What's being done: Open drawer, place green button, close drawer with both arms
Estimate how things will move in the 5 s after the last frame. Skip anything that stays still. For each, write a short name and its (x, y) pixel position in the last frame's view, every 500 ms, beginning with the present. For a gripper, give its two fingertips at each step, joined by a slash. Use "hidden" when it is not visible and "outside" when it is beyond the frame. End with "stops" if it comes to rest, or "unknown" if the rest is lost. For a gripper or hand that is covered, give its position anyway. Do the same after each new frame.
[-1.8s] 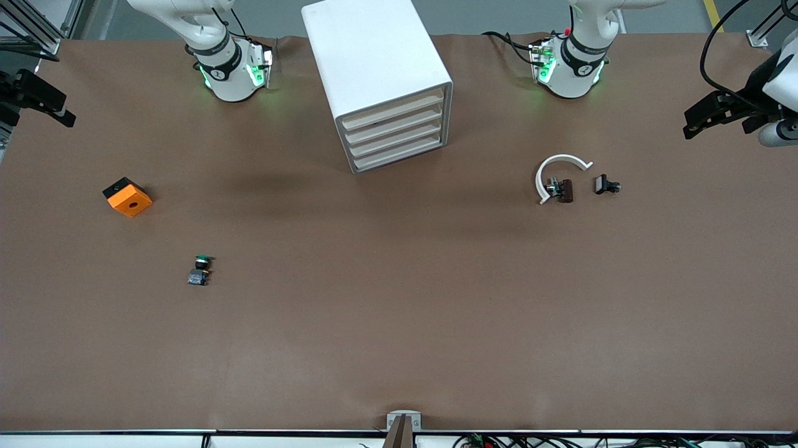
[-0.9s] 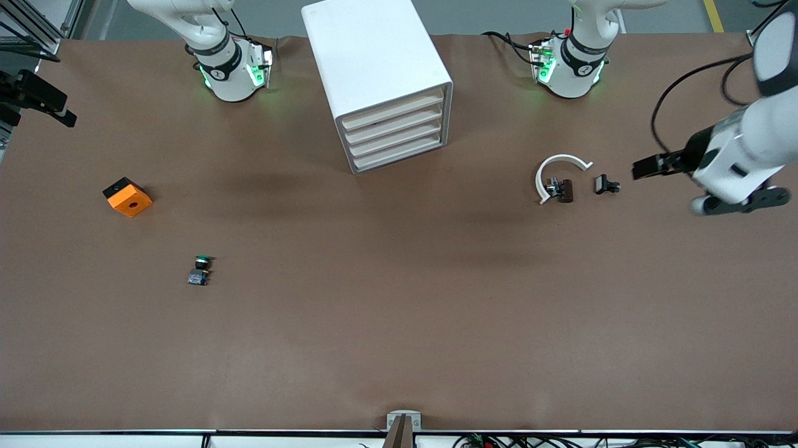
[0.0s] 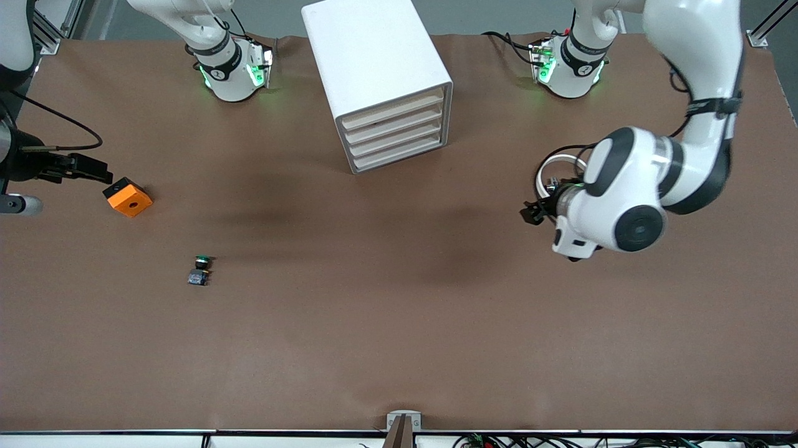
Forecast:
green push button: (201, 270) (201, 270) (201, 270) (201, 270) (201, 270) (201, 270) (201, 270) (211, 260) (232, 251) (254, 248) (272, 245)
white drawer: (385, 113) (385, 113) (385, 113) (385, 113) (385, 113) (385, 113) (385, 113) (385, 113) (387, 118) (392, 130) (397, 143)
robot's left gripper: (527, 204)/(560, 183) (486, 202)/(505, 171) (459, 195)/(471, 164) (439, 187)/(448, 159) (417, 173)/(420, 148) (405, 158)/(404, 139) (400, 149)/(398, 134) (397, 142)/(396, 133) (398, 141)/(397, 138) (402, 155)/(401, 152) (409, 173)/(408, 169)
robot's right gripper: (63, 178)/(110, 179) (95, 206)/(136, 209) (144, 244)/(180, 247) (159, 267)/(192, 272) (175, 277)/(206, 281) (179, 276)/(208, 280) (190, 277)/(203, 279) (196, 268)/(209, 271) (223, 255)/(236, 262) (243, 251)/(256, 259) (261, 247)/(273, 256)

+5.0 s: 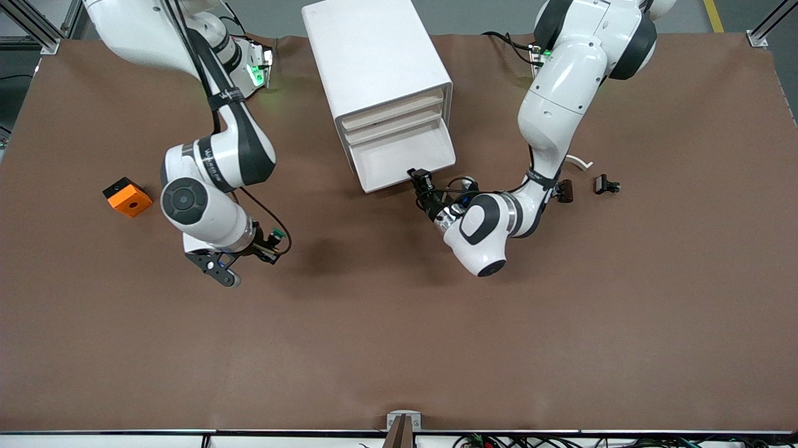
green push button: (271, 245) (312, 228) (354, 209) (389, 182) (401, 169) stops
robot's left gripper: (409, 172)/(408, 169) (409, 188)/(408, 178) (423, 221)/(419, 195) (464, 258)/(461, 226) (498, 262)/(502, 223) (516, 257)/(540, 224) (519, 245)/(555, 228) (522, 243)/(563, 233) (491, 246)/(533, 241) (463, 250)/(501, 247) (437, 237)/(472, 231)
robot's right gripper: (260, 247)/(272, 256) (297, 235)/(309, 244) (341, 212)/(353, 220) (378, 180)/(391, 188) (386, 172)/(398, 180) (390, 170)/(402, 177) (392, 168)/(404, 175) (389, 166)/(408, 178) (389, 166)/(416, 182) (356, 189)/(386, 207) (260, 216)/(298, 230)

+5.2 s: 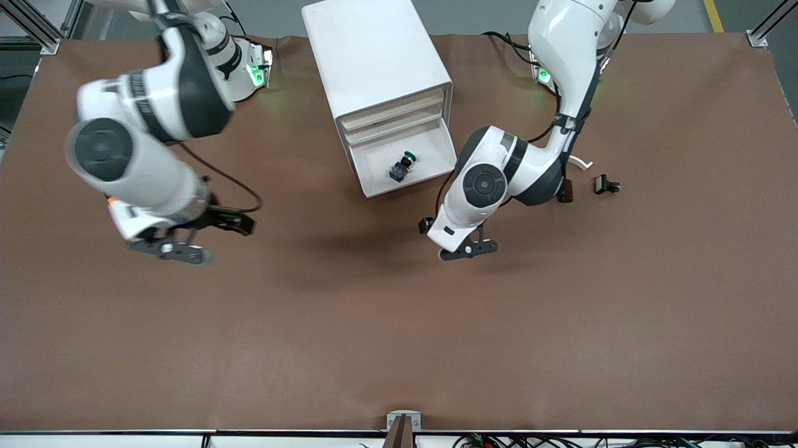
green push button: (403, 165) (403, 165) (403, 165) hidden hidden (389, 131) stops
white drawer: (398, 148) (398, 148) (395, 141) (390, 126) (386, 114) stops
robot's left gripper: (429, 230)/(463, 224) (416, 208)/(448, 202) (400, 189)/(431, 183) (385, 167)/(415, 160) (381, 153)/(411, 146) (382, 161)/(412, 152) (431, 228)/(464, 214) (510, 262)/(545, 244) (596, 256)/(633, 234) (630, 206)/(679, 193) (654, 161)/(704, 149)
robot's right gripper: (199, 221)/(241, 230) (90, 208)/(138, 211) (25, 191)/(77, 196) (12, 189)/(65, 195) outside/(53, 160) (22, 143)/(73, 148) (19, 135)/(71, 139) (19, 130)/(71, 135) (20, 126)/(71, 131) (23, 126)/(74, 129) (16, 124)/(68, 125)

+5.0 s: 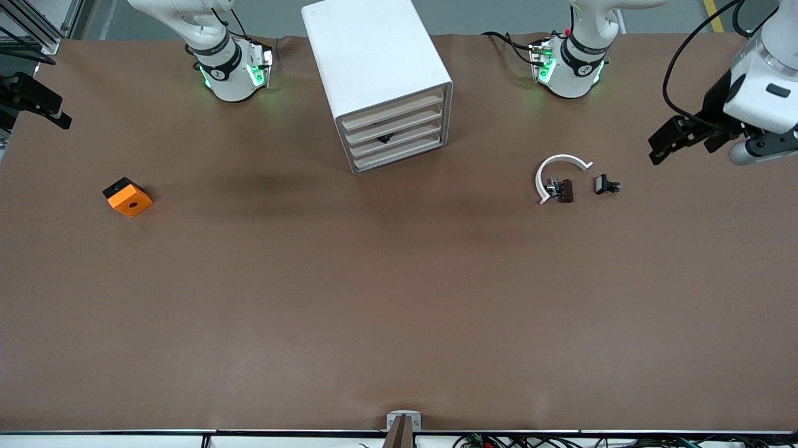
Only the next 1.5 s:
robot's left gripper: (654, 162)/(704, 151) (662, 147)/(715, 141) stops

